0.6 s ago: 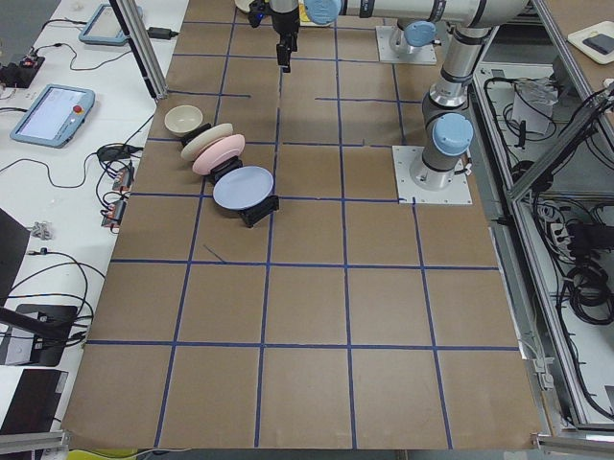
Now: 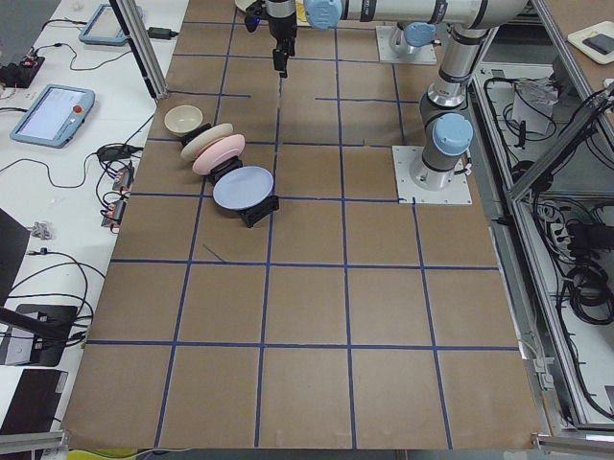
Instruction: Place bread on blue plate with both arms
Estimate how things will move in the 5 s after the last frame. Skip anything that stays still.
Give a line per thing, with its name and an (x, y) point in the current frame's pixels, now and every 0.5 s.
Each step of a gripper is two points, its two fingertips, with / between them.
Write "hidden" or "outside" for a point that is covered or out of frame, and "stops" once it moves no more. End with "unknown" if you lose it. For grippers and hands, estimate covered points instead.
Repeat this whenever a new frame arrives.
blue plate: (243, 187) (243, 187) (243, 187) (243, 187) (243, 187) (243, 183) (243, 177) (244, 171) (263, 137) (282, 96) (300, 54)
left gripper: (284, 78)/(281, 74) (257, 123)/(256, 118) (230, 167)/(231, 162) (206, 208)/(210, 202) (203, 219)/(209, 213) (203, 217)/(209, 212) (204, 209)/(209, 205) (205, 200)/(209, 197) (228, 165)/(231, 162) (258, 121)/(258, 118) (288, 76)/(286, 72)

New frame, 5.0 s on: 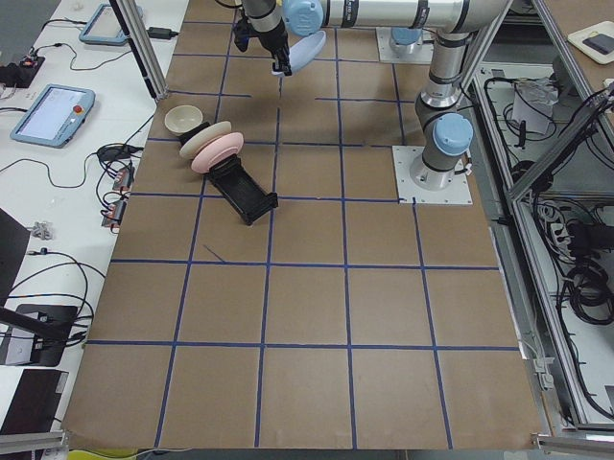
blue plate: (300, 54) (301, 48) (302, 50) (300, 70) (301, 77) (301, 85) (301, 90) stops
left gripper: (288, 76)/(286, 72) (293, 67)/(292, 63) (297, 61)/(296, 57) (295, 64)/(295, 59) (282, 74)/(282, 69) (269, 85)/(268, 80) (261, 92)/(260, 88) (265, 94)/(264, 89) (268, 95)/(267, 90) (271, 95)/(271, 90) (274, 92)/(273, 87)

